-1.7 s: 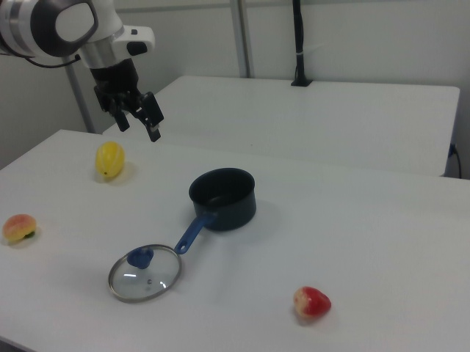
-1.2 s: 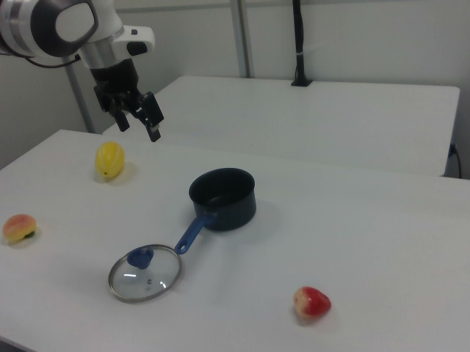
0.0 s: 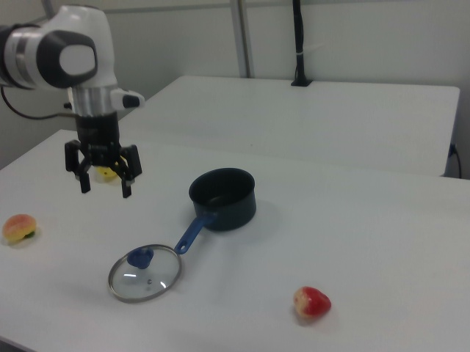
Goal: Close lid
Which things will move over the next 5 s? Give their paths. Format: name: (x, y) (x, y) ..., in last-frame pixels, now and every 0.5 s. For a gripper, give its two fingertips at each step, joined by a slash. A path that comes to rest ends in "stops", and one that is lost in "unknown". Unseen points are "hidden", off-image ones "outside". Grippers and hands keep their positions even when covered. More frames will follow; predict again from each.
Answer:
glass lid with blue knob: (145, 273) (145, 273) (145, 273) (145, 273) (144, 273) (144, 273) (140, 255) (133, 223) (126, 192) (149, 174) (195, 167)
gripper: (126, 197)/(89, 193) (139, 224)/(103, 220) (136, 240)/(101, 238) (144, 248)/(109, 248) (155, 254)/(122, 255) (153, 260)/(130, 261) (151, 261)/(128, 261) (130, 231)/(107, 233) (123, 186)/(99, 188) (160, 157)/(137, 157) (204, 156)/(181, 155)

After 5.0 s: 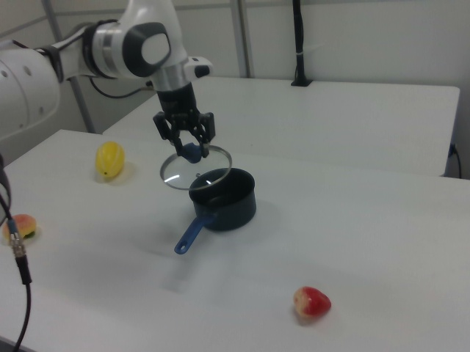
glass lid with blue knob: (196, 166) (208, 175) (216, 180) (218, 181) (219, 181) (220, 182) (221, 184) stops
gripper: (204, 156)/(182, 155) (218, 171)/(197, 170) (226, 171)/(205, 170) (226, 172)/(205, 171) (227, 172)/(206, 171) (228, 172)/(207, 171) (229, 176)/(209, 175) (232, 175)/(202, 175) (223, 150)/(194, 148) (179, 137)/(149, 131) (149, 141)/(119, 133)

